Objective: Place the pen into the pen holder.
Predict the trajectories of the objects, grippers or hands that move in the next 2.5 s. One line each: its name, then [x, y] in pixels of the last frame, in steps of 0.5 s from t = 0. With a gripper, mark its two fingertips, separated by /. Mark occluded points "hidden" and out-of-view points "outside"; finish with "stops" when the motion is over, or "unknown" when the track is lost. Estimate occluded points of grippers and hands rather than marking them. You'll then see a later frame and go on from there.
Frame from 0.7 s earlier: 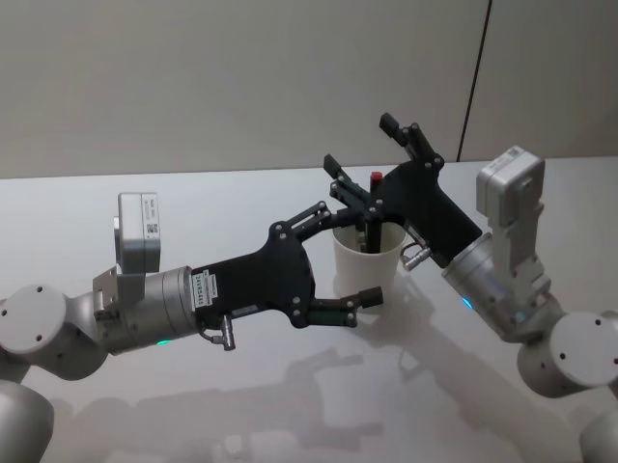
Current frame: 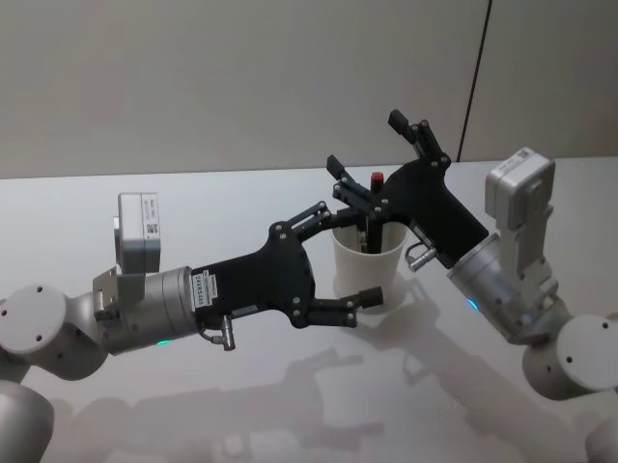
robot's right gripper: [330, 163]/[390, 119] [336, 160]/[397, 117] [359, 149]/[425, 107] [384, 142]/[455, 99] [393, 140]/[466, 97] [396, 140]/[470, 97]

